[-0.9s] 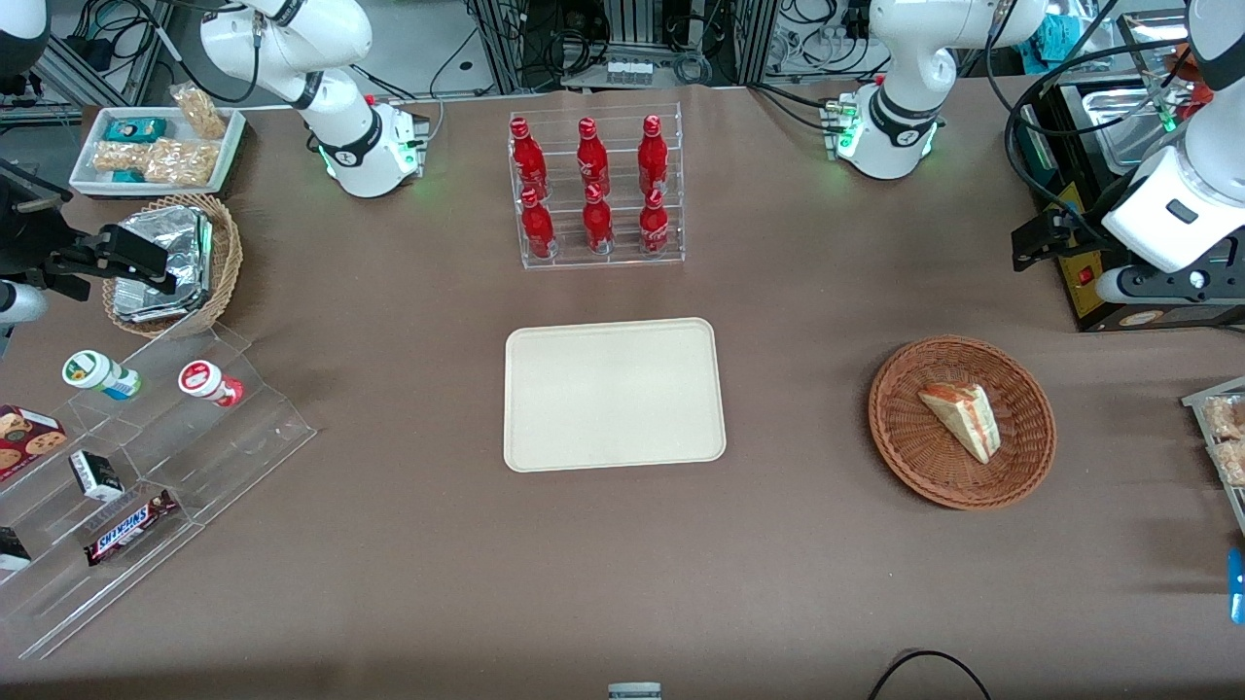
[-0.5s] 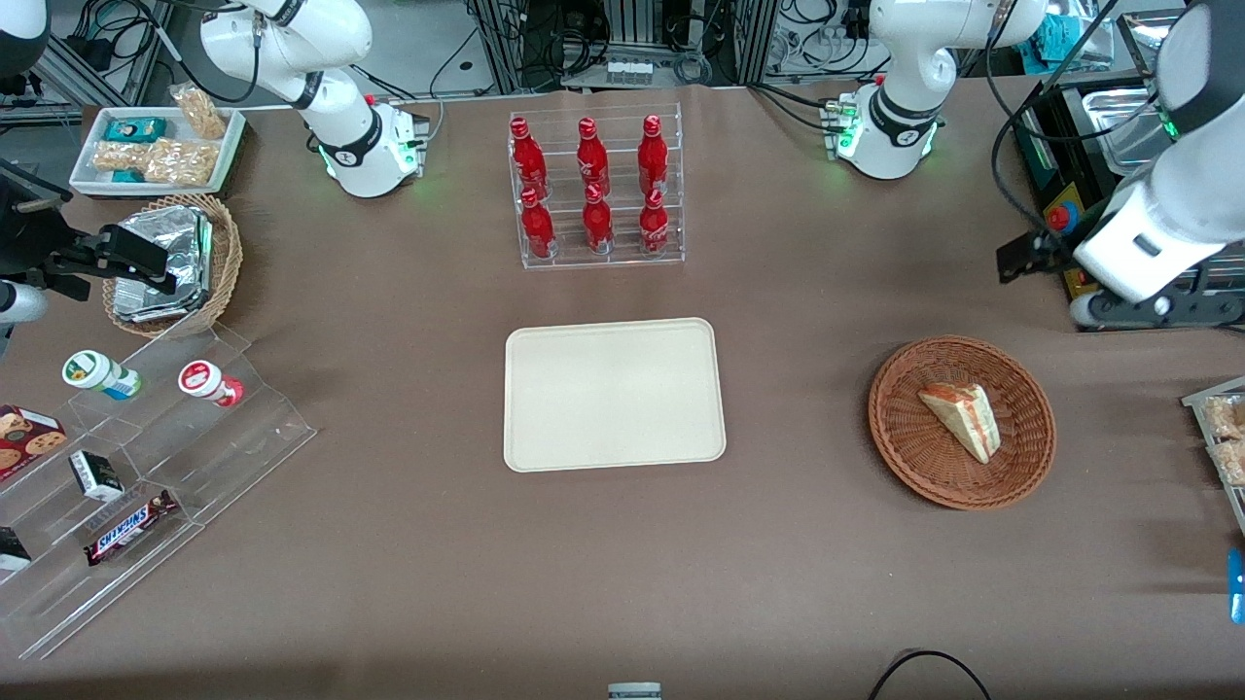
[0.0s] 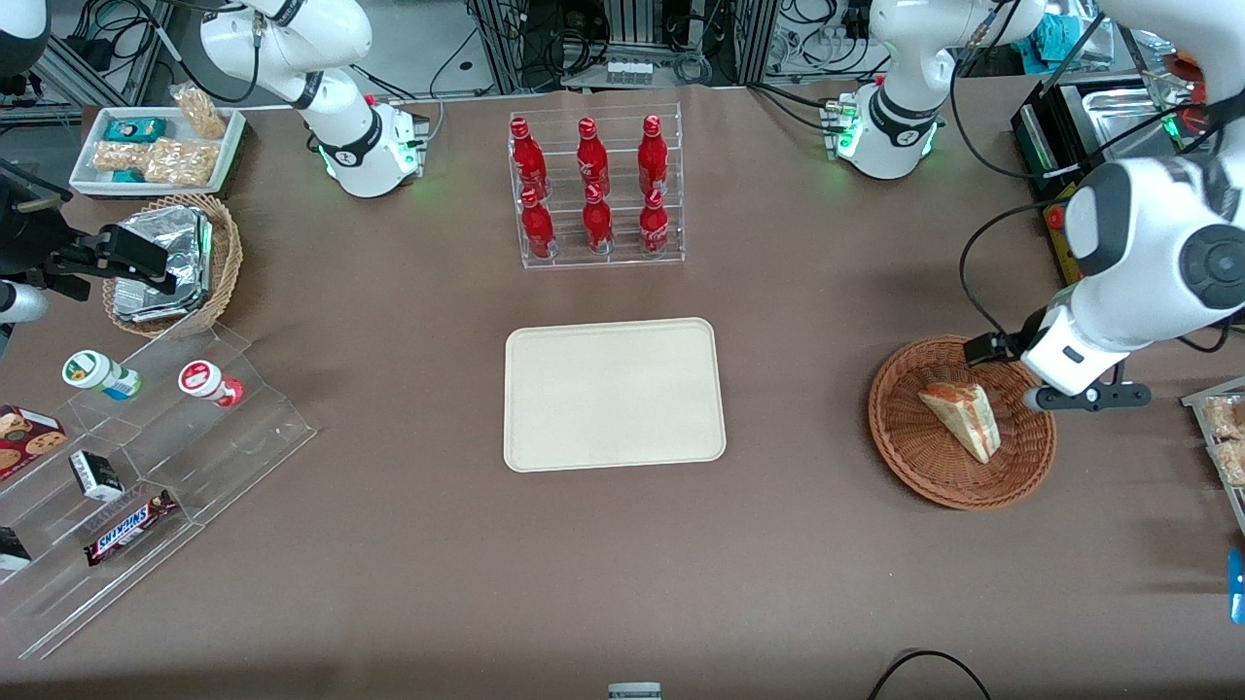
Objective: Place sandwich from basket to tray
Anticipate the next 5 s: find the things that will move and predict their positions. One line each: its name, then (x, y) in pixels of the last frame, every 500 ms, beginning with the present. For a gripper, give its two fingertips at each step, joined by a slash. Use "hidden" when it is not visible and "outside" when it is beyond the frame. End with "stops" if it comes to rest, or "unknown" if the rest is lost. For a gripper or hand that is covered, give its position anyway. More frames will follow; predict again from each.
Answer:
triangular sandwich: (963, 418) (963, 418) (963, 418) (962, 416) (940, 401) (825, 401) (709, 402) (617, 401) (602, 392) stops
gripper: (973, 360)/(1036, 357) (962, 402)/(1010, 379) (958, 423)/(986, 384) (953, 417)/(966, 398) (942, 376)/(952, 369) (826, 372)/(835, 370) (678, 376)/(687, 374) (607, 379)/(615, 377) (596, 375)/(605, 373) (568, 375)/(613, 365) (657, 359)/(715, 341)

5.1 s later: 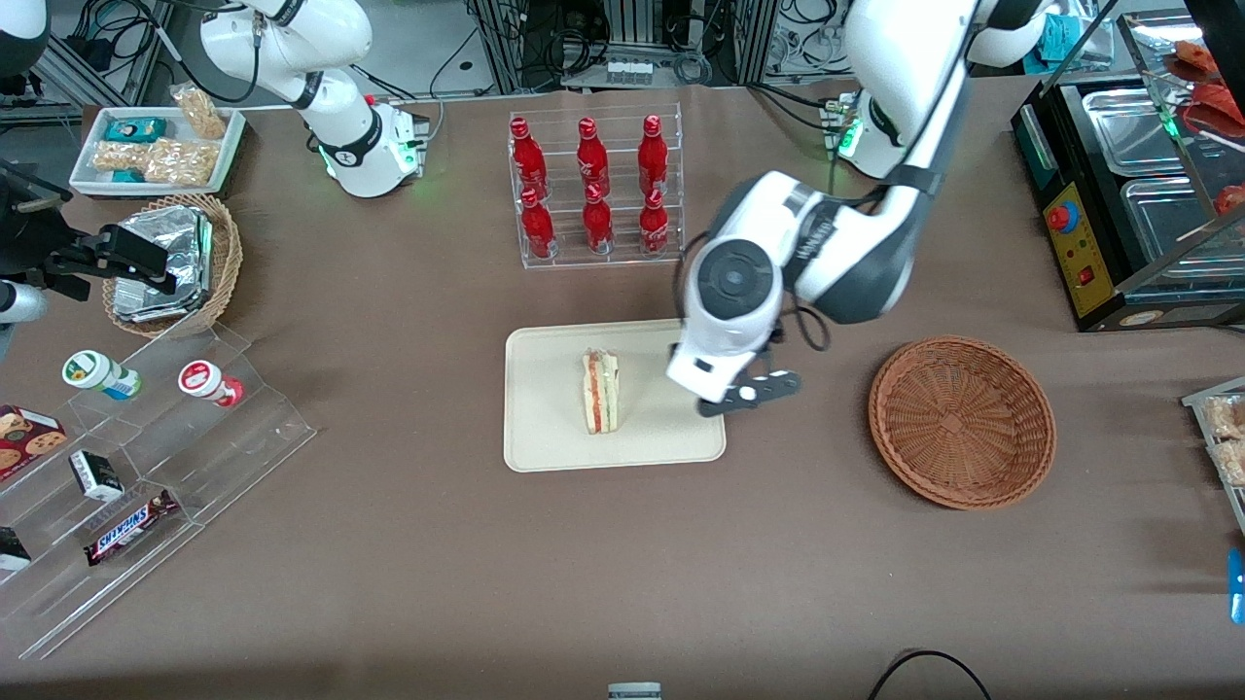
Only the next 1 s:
gripper: (696, 364)/(755, 347) (837, 329)/(904, 322) (969, 282)/(1043, 283)

